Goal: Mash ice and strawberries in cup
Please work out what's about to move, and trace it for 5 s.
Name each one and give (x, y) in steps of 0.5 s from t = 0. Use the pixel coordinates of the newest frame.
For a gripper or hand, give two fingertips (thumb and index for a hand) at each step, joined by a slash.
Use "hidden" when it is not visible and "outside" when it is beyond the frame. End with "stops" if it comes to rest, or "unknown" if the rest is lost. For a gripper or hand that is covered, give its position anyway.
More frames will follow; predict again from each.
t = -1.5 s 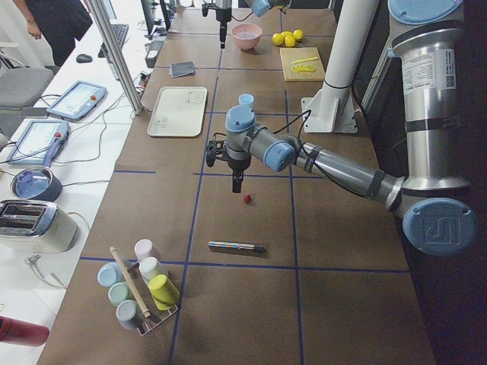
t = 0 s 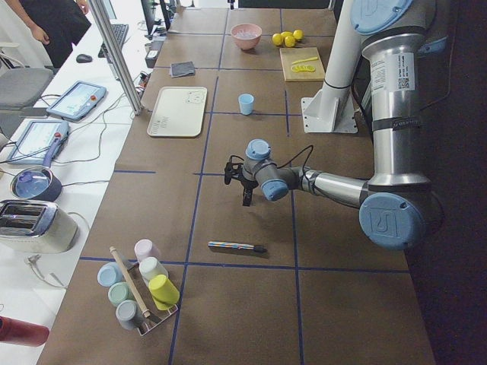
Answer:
hand on the left: (49, 40)/(46, 44) (49, 36)/(47, 41) (50, 32)/(48, 37) (50, 29)/(49, 34) (70, 38)/(71, 44) (93, 49)/(95, 56) (107, 56)/(111, 64) outside outside outside outside
robot's left gripper: (245, 205)/(246, 188) (246, 206)/(248, 191) (246, 206)/(248, 191) (246, 203)/(247, 195) (246, 197)/(246, 191) (247, 166)/(247, 160) (241, 118)/(240, 113) (240, 97)/(239, 93) (246, 96)/(245, 92) stops
robot's right gripper: (232, 10)/(229, 4) (232, 10)/(229, 4) (232, 10)/(229, 3) (231, 9)/(229, 3) (232, 9)/(229, 3) (236, 5)/outside (246, 3)/outside (249, 5)/outside stops

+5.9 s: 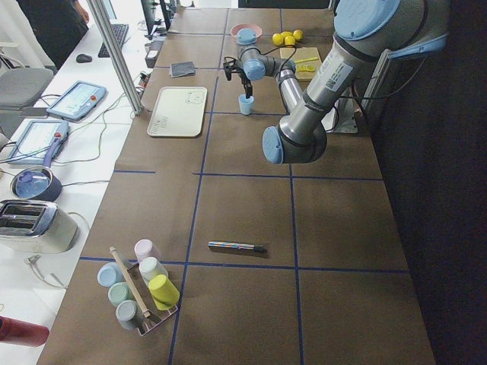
hand on the left: outside outside outside outside outside outside (98, 44)/(102, 53) (97, 50)/(101, 59) (82, 54)/(82, 62) (67, 58)/(63, 65) (67, 56)/(63, 62)
hand on the right: (84, 15)/(88, 21) (83, 15)/(87, 20) (83, 14)/(86, 20) (82, 14)/(85, 19) (80, 13)/(83, 18) (77, 11)/(80, 17) (75, 11)/(78, 16) outside outside (87, 15)/(91, 21) (88, 19)/(92, 25)
robot's left gripper: (248, 98)/(244, 85) (244, 107)/(240, 93) (239, 124)/(239, 110) (229, 156)/(233, 140) (222, 198)/(226, 179) (220, 236)/(224, 214) (218, 251)/(219, 229) (221, 253)/(222, 232) (223, 256)/(224, 235) (225, 257)/(227, 236) (226, 252)/(227, 241)

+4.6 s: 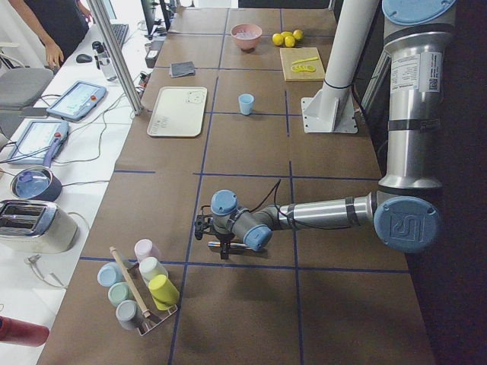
steel muddler with black tip: (237, 246) (237, 244) (224, 214) (209, 181) (204, 135) (212, 110) (224, 91) (235, 72) (236, 73) (236, 75) (236, 77)
hand on the left: (62, 59)/(58, 66) (68, 54)/(65, 61) (71, 53)/(68, 59) (74, 52)/(70, 58) stops
robot's left gripper: (226, 257)/(227, 236) (227, 249)/(228, 242) (223, 229)/(225, 223) (198, 183)/(201, 177) (192, 133)/(195, 129) (203, 94)/(206, 90) (220, 77)/(224, 72) (228, 67)/(231, 63) (226, 68)/(229, 64) (227, 71)/(230, 67) (229, 73)/(232, 69)

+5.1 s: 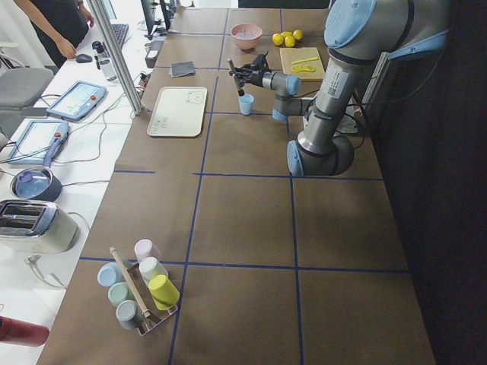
steel muddler with black tip: (236, 78) (238, 79) (240, 81) (240, 82) (240, 84) (239, 85) (239, 79) (240, 59) (233, 72) (227, 101) (221, 129)
robot's left gripper: (229, 73)/(232, 69) (234, 75)/(237, 71) (234, 76)/(237, 72) (234, 78)/(236, 74) (233, 81)/(236, 78) (233, 83)/(235, 80) (232, 76)/(235, 72) (233, 54)/(237, 50) (219, 52)/(223, 47) (201, 84)/(205, 78) (200, 123)/(201, 117)

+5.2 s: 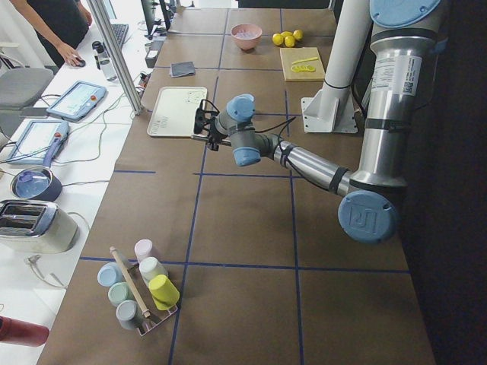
steel muddler with black tip: (218, 141) (232, 179) (239, 206) (239, 228) (240, 248) (238, 249) (237, 252) stops
hand on the left: (79, 56)/(81, 63) (77, 53)/(76, 59) (76, 52)/(73, 58) (75, 53)/(72, 58) (74, 54)/(71, 59) (72, 54)/(69, 59) (64, 48)/(61, 54) (61, 46)/(59, 52) (60, 46)/(58, 52) (60, 58)/(56, 64) (66, 38)/(63, 44)
hand on the right: (87, 18)/(90, 24) (86, 18)/(89, 24) (84, 19)/(87, 25) (82, 21)/(85, 27) (81, 22)/(84, 28) (81, 21)/(84, 27) (81, 17)/(85, 23) (77, 16)/(81, 21) (71, 15)/(75, 19) (57, 8)/(61, 12) outside
robot's left gripper: (207, 143)/(208, 137) (223, 184)/(222, 177) (232, 222)/(233, 215) (234, 247)/(235, 240) (229, 252)/(230, 245) (227, 252)/(229, 246) (224, 260)/(227, 245) (223, 260)/(228, 239) (224, 254)/(232, 233) (232, 266)/(237, 238) (233, 276)/(235, 246)

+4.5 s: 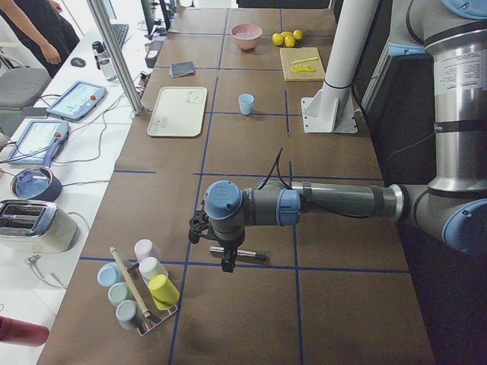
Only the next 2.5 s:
hand on the left: (60, 59)/(56, 64) (66, 37)/(63, 43) (70, 21)/(67, 27) (66, 14)/(63, 20) (65, 19)/(63, 25) (64, 24)/(63, 30)
robot's left gripper: (232, 266)/(237, 239) (233, 277)/(235, 246) (230, 275)/(232, 245) stops

